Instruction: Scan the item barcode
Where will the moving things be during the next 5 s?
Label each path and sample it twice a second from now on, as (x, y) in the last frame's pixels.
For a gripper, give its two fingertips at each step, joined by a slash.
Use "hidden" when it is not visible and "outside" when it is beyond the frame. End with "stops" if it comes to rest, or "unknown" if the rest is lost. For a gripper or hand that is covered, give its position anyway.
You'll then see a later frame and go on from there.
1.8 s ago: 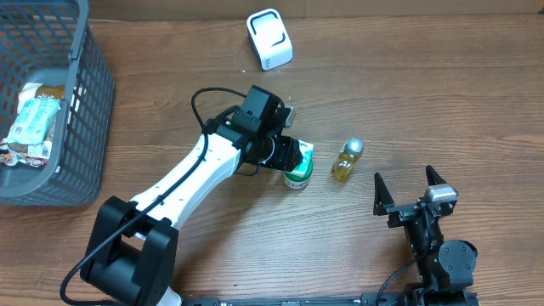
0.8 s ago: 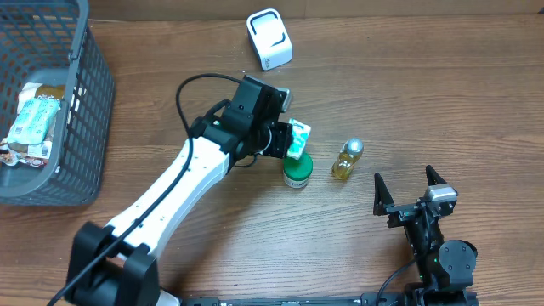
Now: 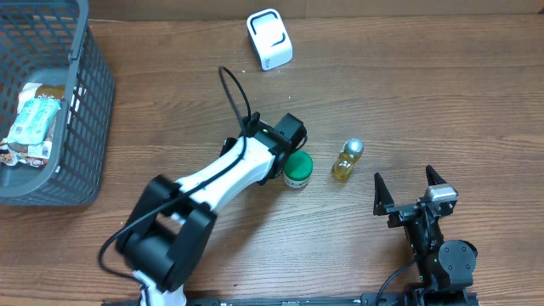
small teal tissue pack: hidden (231, 155) hidden hidden (228, 164) (230, 165) (231, 165) (246, 167) (256, 168) (260, 169) (261, 169)
robot's left gripper: (226, 159)/(226, 159) (223, 161)/(226, 163) (221, 162)/(234, 166) (216, 156)/(240, 160) (223, 160)/(244, 160) (221, 166)/(241, 166) (228, 167)/(234, 167) (242, 167)/(247, 167) (257, 173)/(262, 174) (249, 167)/(272, 168) (248, 124)/(275, 128)

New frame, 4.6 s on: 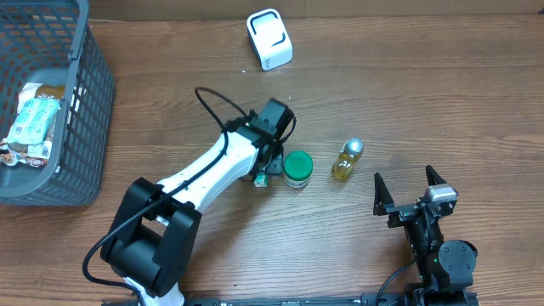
flat light teal packet: (33, 121) (33, 121) (33, 121) (33, 121) (33, 121) (33, 121) (35, 120) (38, 119) (39, 117) (40, 114) (39, 109)
robot's left gripper: (249, 161)/(273, 163) (244, 121)/(271, 126) (194, 107)/(227, 113) (89, 60)/(140, 55) outside/(50, 43) outside/(18, 89) (9, 122)/(56, 116) (25, 129)/(69, 125) (33, 129)/(56, 128) (34, 129)/(59, 126) (46, 122)/(47, 121)

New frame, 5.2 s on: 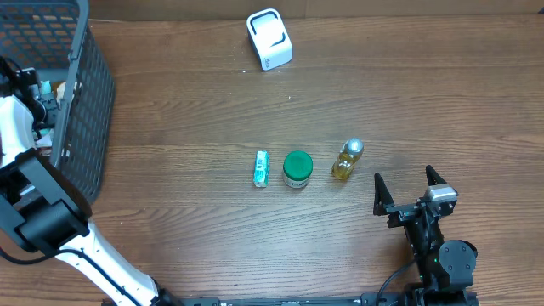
brown and white snack bag: (38, 120) (37, 80) (49, 56) (113, 96) (176, 131) (214, 154) (214, 160) (215, 166) (215, 167) stops
flat light teal packet: (39, 107) (23, 59) (24, 30) (96, 74) (169, 110) (214, 136) (216, 146) (219, 156) (219, 158) stops
robot's left gripper: (48, 117)/(50, 116) outside (31, 43)/(33, 42) (112, 98)/(113, 98) (189, 131)/(190, 131) (215, 159)/(216, 159) (212, 165)/(220, 164) (207, 164)/(227, 162) (213, 162)/(221, 161) (212, 167)/(220, 166) (212, 166)/(226, 165)

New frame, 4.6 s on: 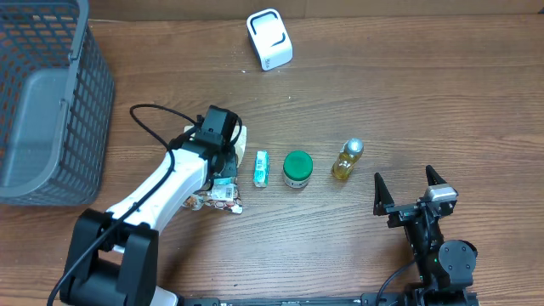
robot's left gripper: (212, 167)/(222, 166) (212, 165)/(227, 164) (208, 162)/(231, 161) (205, 173)/(229, 172) (209, 176)/(229, 175) (217, 168)/(239, 168) (198, 140)/(227, 138) (144, 141)/(176, 133) (133, 143)/(173, 132) stops

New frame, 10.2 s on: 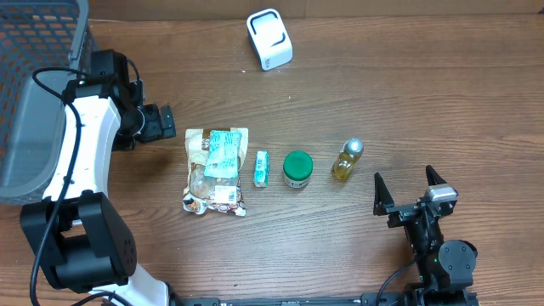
robot's right gripper: (379, 174)/(424, 167) (378, 174)/(423, 166) (370, 181)/(410, 172) (392, 174)/(439, 165) (392, 152)/(441, 154) (365, 140)/(404, 149) (366, 136)/(409, 155) (346, 139)/(390, 156) (346, 139)/(388, 158) (338, 137)/(372, 154) (337, 144)/(367, 158)

